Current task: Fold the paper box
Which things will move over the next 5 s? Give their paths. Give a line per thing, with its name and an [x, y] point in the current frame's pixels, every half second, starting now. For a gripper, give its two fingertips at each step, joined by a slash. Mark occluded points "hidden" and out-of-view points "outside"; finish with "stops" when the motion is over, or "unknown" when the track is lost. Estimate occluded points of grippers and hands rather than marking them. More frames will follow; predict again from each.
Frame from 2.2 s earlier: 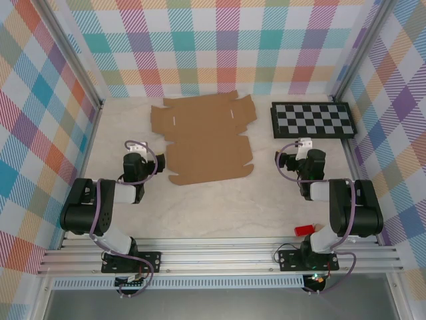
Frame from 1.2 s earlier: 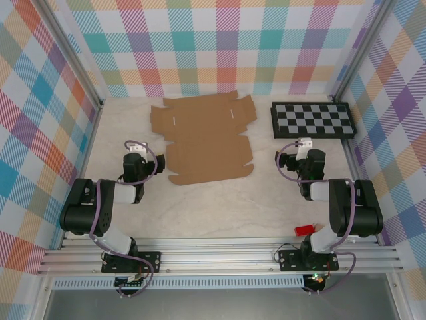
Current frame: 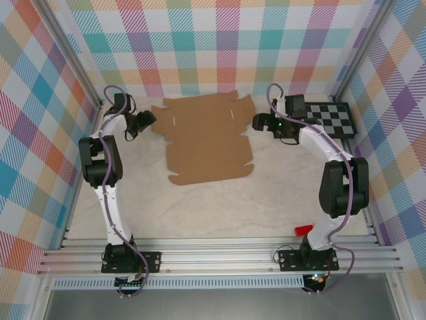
brown cardboard box: [206, 137] [207, 145] [216, 160] [229, 164] [230, 163] [230, 166] [230, 169] [230, 173] [222, 175] [236, 171] [241, 159]
robot's left gripper: [143, 131]/[154, 122] [156, 122]/[156, 122] [159, 133]/[159, 133] [181, 127]/[182, 127] [182, 125]/[183, 126] [184, 129]/[184, 129] [183, 132]/[183, 132] [181, 130]/[181, 130] [179, 127]/[179, 128] [158, 123]/[172, 126] [175, 123]/[187, 125]
robot's right gripper: [256, 123]/[275, 125] [253, 129]/[272, 131] [255, 129]/[275, 126] [247, 123]/[257, 110] [239, 118]/[244, 106] [241, 118]/[244, 106] [246, 123]/[247, 115] [249, 126]/[250, 120] [250, 128]/[250, 128] [250, 122]/[250, 122] [243, 113]/[243, 113]

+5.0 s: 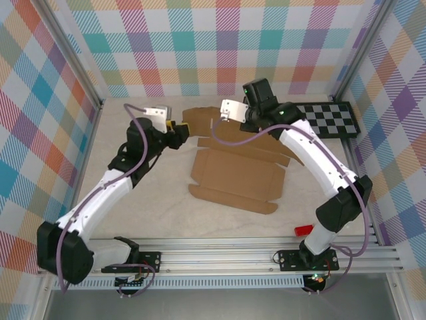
brown cardboard box: [241, 159] [241, 161] [240, 164] [240, 165] [240, 166] [240, 166] [240, 167] [240, 169] [242, 170] [243, 170] [246, 168]
robot's left gripper: [175, 123]/[187, 125] [189, 136]/[198, 138] [188, 125]/[200, 130] [202, 120]/[210, 126] [207, 125]/[210, 126] [208, 127]/[212, 126] [197, 127]/[210, 123] [202, 133]/[216, 128] [214, 134]/[221, 132] [215, 136]/[221, 134] [199, 134]/[212, 132]
robot's right gripper: [243, 113]/[243, 113] [239, 123]/[239, 123] [238, 125]/[238, 125] [238, 126]/[238, 126] [238, 126]/[238, 126] [238, 132]/[238, 132] [238, 134]/[238, 134] [238, 135]/[238, 135] [239, 137]/[239, 137] [240, 136]/[240, 136] [245, 134]/[245, 134]

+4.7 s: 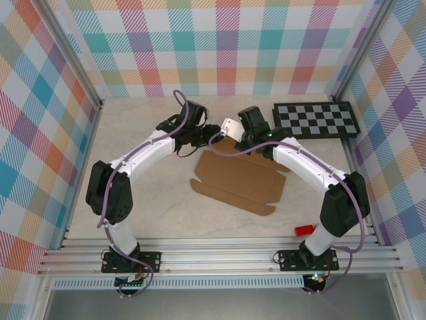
brown cardboard box: [242, 170] [248, 167] [252, 171] [250, 167] [247, 174] [253, 178] [254, 182] [253, 185] [251, 186] stops
robot's left gripper: [211, 140]/[221, 137] [191, 143]/[204, 145] [206, 150]/[216, 153] [204, 150]/[216, 153] [206, 153]/[216, 155] [217, 162]/[223, 163] [223, 167]/[228, 168] [224, 170]/[232, 171] [226, 174]/[233, 174] [210, 146]/[219, 147] [179, 138]/[188, 140]
robot's right gripper: [239, 136]/[239, 136] [250, 132]/[250, 132] [248, 132]/[248, 132] [251, 124]/[251, 124] [254, 129]/[254, 129] [256, 128]/[256, 128] [257, 134]/[257, 134] [258, 137]/[258, 137] [257, 139]/[257, 139] [257, 138]/[257, 138] [251, 136]/[251, 136]

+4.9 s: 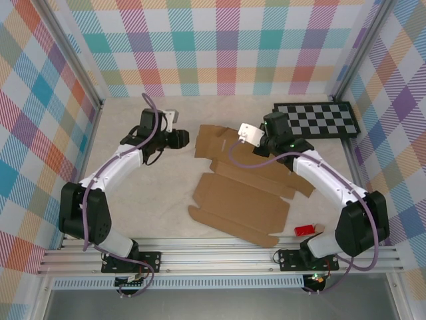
brown cardboard box: [249, 183] [250, 183] [252, 183] [253, 185] [256, 185] [259, 188] [262, 192] [264, 195] [265, 196] [263, 198] [261, 199]
robot's left gripper: [178, 136]/[188, 137] [182, 147]/[189, 153] [174, 148]/[181, 155] [179, 149]/[185, 155] [196, 153]/[201, 160] [201, 158]/[206, 165] [211, 161]/[218, 169] [210, 159]/[220, 170] [218, 159]/[228, 169] [212, 157]/[224, 169] [200, 160]/[215, 173]
robot's right gripper: [254, 137]/[254, 137] [247, 140]/[247, 140] [244, 148]/[244, 148] [245, 150]/[245, 150] [245, 151]/[245, 151] [245, 153]/[245, 153] [245, 155]/[245, 155] [248, 156]/[248, 156] [248, 157]/[248, 157] [247, 155]/[247, 155] [244, 157]/[244, 157]

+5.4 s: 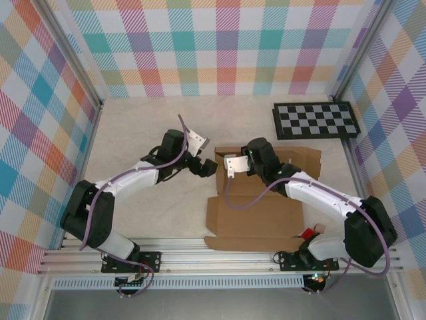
brown cardboard box: [260, 197] [259, 199] [257, 203] [255, 205] [251, 207] [245, 209] [243, 208] [240, 208] stops
robot's left gripper: [201, 152]/[217, 165] [201, 171]/[217, 185] [200, 174]/[217, 188] [198, 173]/[217, 185] [199, 167]/[215, 173] [208, 166]/[210, 166] [207, 164]/[208, 165] [206, 164]/[208, 165] [201, 169]/[207, 173] [193, 173]/[202, 178] [192, 175]/[204, 180]
robot's right gripper: [243, 151]/[243, 151] [246, 156]/[246, 156] [244, 166]/[244, 166] [242, 168]/[242, 168] [241, 170]/[241, 170] [237, 172]/[237, 172] [241, 172]/[245, 163] [240, 170]/[248, 161] [238, 171]/[245, 164] stops

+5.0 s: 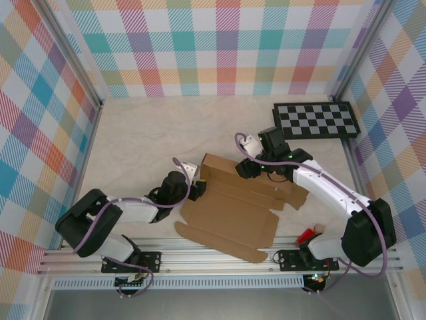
brown cardboard box: [238, 205] [237, 203] [235, 201] [235, 200] [233, 199] [231, 195] [229, 189] [226, 187] [222, 187] stops
robot's left gripper: [193, 175]/[204, 180] [198, 173]/[207, 177] [200, 167]/[212, 172] [202, 163]/[212, 168] [209, 159]/[214, 162] [213, 160]/[214, 160] [193, 159]/[194, 159] [182, 163]/[183, 163] stops
robot's right gripper: [237, 169]/[244, 163] [237, 167]/[244, 162] [237, 168]/[244, 162] [238, 168]/[244, 163] [238, 168]/[245, 162] [239, 167]/[246, 161] [266, 146]/[280, 141] [261, 151]/[274, 153] [250, 152]/[262, 155] [247, 152]/[252, 154] [247, 152]/[253, 155]

